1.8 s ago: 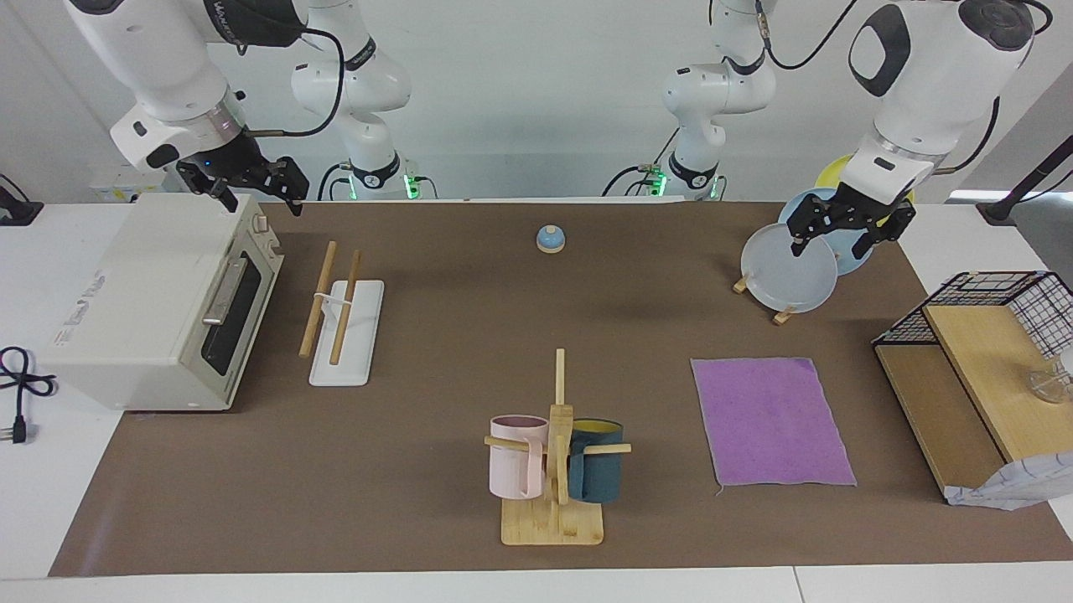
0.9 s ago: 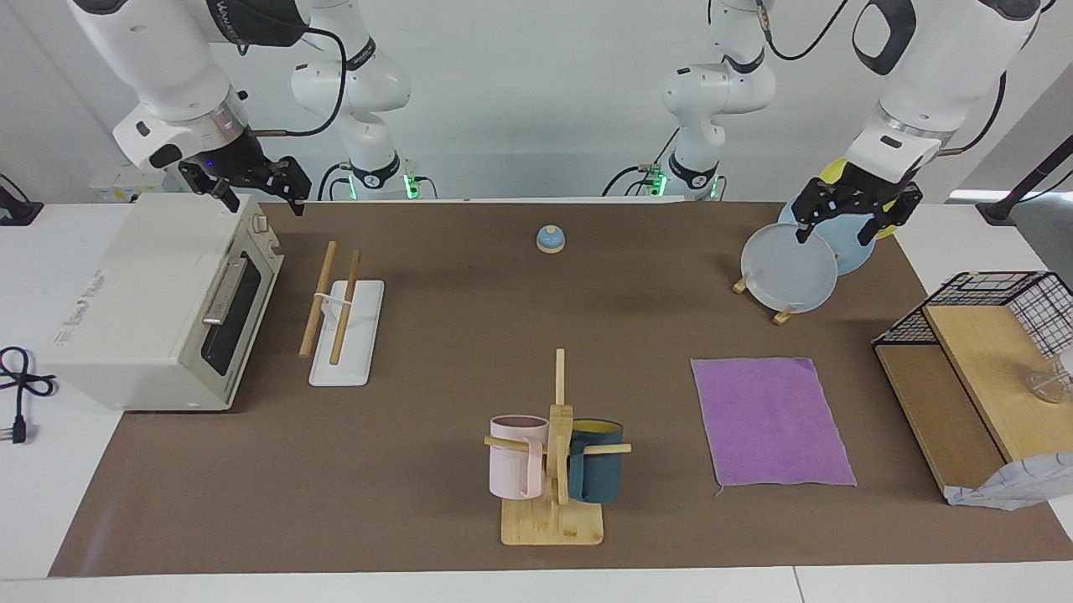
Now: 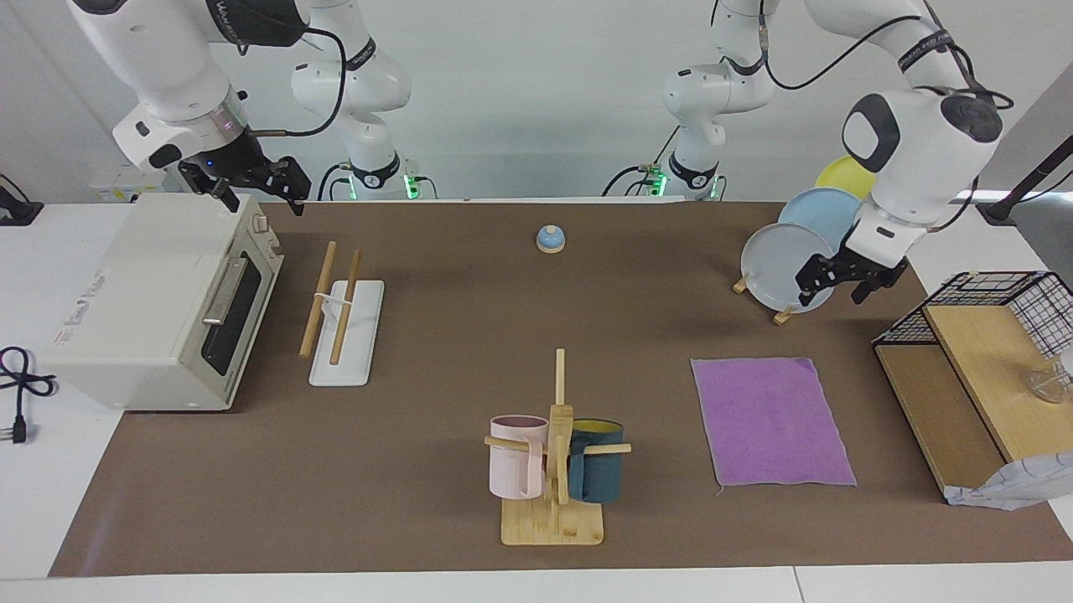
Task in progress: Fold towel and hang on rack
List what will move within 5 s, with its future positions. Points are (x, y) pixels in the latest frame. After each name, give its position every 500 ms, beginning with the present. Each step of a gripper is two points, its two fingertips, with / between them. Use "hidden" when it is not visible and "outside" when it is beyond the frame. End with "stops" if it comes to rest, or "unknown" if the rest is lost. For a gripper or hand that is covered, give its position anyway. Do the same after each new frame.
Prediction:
purple and grey towel: (771, 420) (771, 420) (771, 420) (771, 420) (771, 420) (771, 420) (771, 420) (771, 420) (750, 416) (723, 412) (724, 412)
robot's left gripper: (806, 303)/(855, 301) (806, 362)/(842, 355) (811, 374)/(839, 366) (809, 375)/(829, 368) (806, 373)/(821, 367) (807, 372)/(816, 368) (811, 370)/(811, 370) (815, 368)/(815, 367) (704, 356)/(705, 356) (689, 361)/(690, 361) (701, 350)/(737, 354)
robot's right gripper: (238, 207)/(298, 211) (238, 207)/(298, 211) (238, 207)/(299, 211) (236, 207)/(296, 211) (236, 207)/(295, 211) (242, 207)/(302, 210) (257, 215)/(316, 215) stops

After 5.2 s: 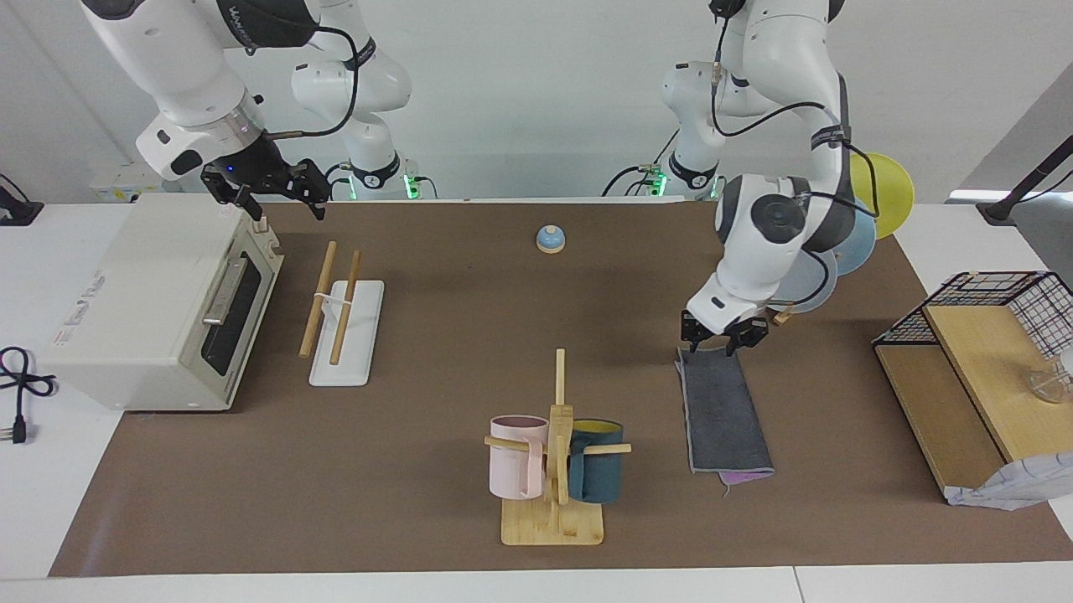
purple and grey towel: (724, 412) (724, 412) (724, 412) (723, 412) (721, 412) (720, 413) (728, 399) (699, 346) (670, 301) (645, 295) (635, 291)
robot's left gripper: (723, 351)/(769, 356) (720, 369)/(758, 376) (719, 377)/(752, 383) (719, 380)/(749, 386) (720, 385)/(734, 388) (727, 387)/(728, 387) (735, 361)/(736, 360) (709, 315)/(710, 314) (678, 275)/(678, 275) (664, 279)/(663, 278) (645, 269)/(644, 268)
robot's right gripper: (262, 216)/(321, 215) (276, 224)/(332, 220) (344, 227)/(383, 234) (395, 214)/(414, 236) (411, 210)/(426, 235) (445, 212)/(457, 238) (455, 213)/(466, 239) (507, 217)/(516, 243) (556, 229)/(555, 262) (595, 232)/(589, 267) (622, 236)/(618, 270)

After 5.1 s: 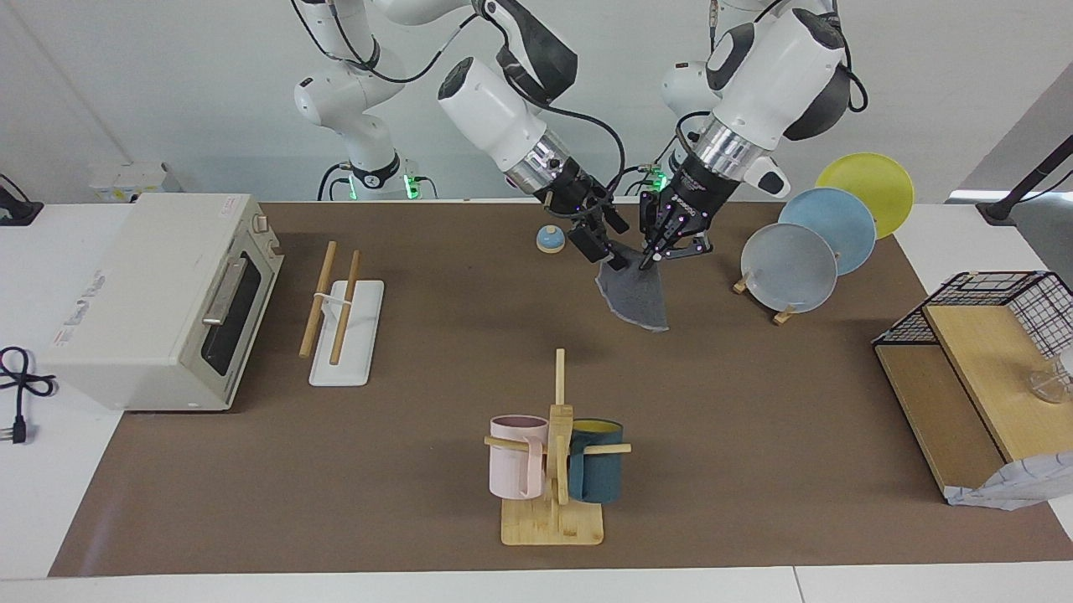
purple and grey towel: (634, 290) (637, 293) (636, 292) (615, 298) (563, 309) (499, 305) (421, 309) (350, 312) (335, 316) stops
robot's left gripper: (644, 268)/(643, 267) (643, 268)/(642, 267) (642, 267)/(641, 266) (648, 275)/(632, 257) (673, 285)/(644, 246) (730, 298)/(721, 265) (767, 289)/(792, 272) (791, 255)/(844, 249) (785, 247)/(840, 243) stops
robot's right gripper: (625, 234)/(622, 267) (628, 248)/(626, 274) (626, 266)/(626, 267) (619, 262)/(619, 263) (558, 273)/(559, 273) (492, 277)/(493, 277) (391, 275)/(392, 275) (313, 284)/(314, 283) (282, 284)/(283, 284) (267, 281)/(268, 280) (248, 282)/(286, 273)

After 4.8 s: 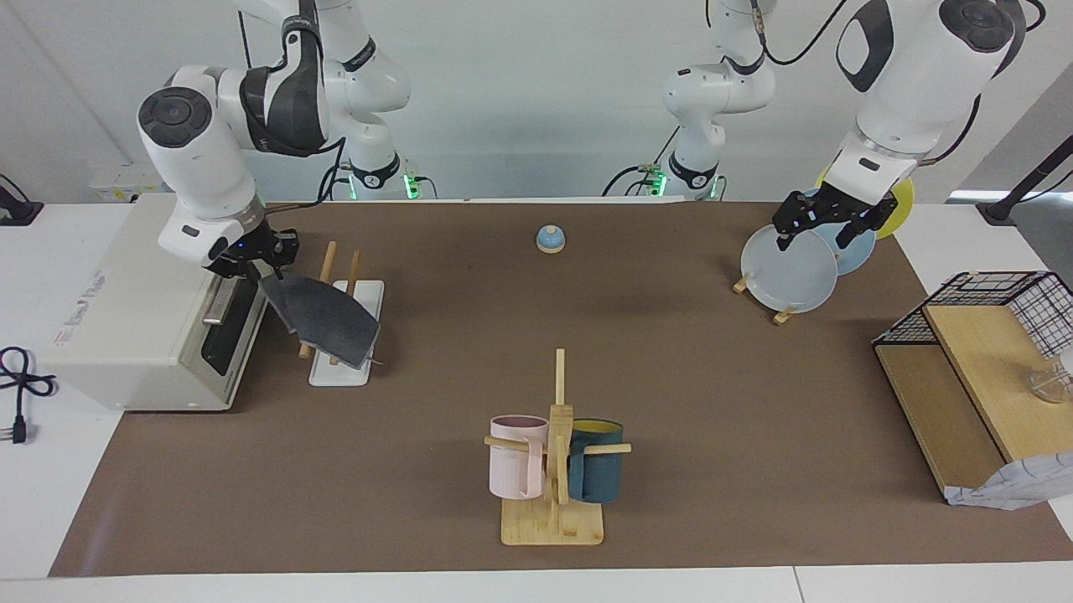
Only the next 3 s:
robot's right gripper: (255, 281)/(277, 276) (238, 278)/(296, 265) (229, 243)/(291, 238) (206, 238)/(270, 235) (205, 239)/(270, 236) (199, 212)/(265, 211) (200, 212)/(266, 209)

